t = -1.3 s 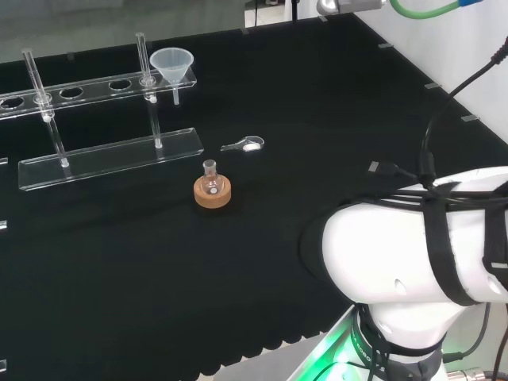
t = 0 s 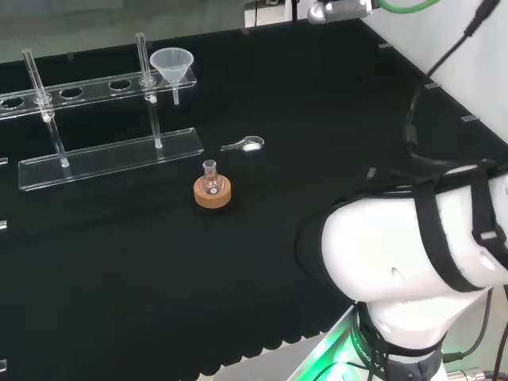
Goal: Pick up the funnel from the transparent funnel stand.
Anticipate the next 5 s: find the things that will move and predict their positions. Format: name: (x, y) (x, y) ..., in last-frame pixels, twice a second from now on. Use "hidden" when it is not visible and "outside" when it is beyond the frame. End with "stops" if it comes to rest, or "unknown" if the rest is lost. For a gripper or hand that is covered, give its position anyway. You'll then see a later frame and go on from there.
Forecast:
robot's hand: outside outside outside (188, 14) (172, 31) (164, 41) (161, 50) (160, 58) (160, 61) (163, 59) (172, 59)

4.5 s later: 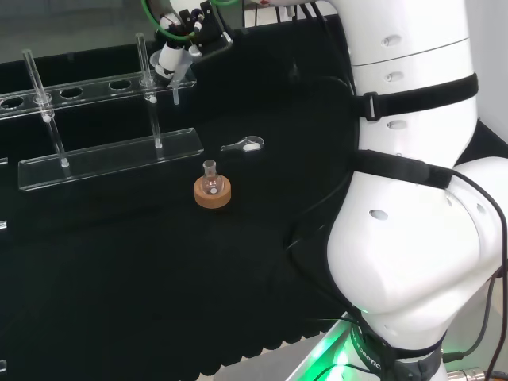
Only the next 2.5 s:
translucent plastic funnel: (172, 69) (172, 71) (172, 71) (170, 66) (167, 48) (163, 22)
robot's hand: (163, 59) (172, 59) (176, 67) (176, 68) (166, 41) (161, 14)

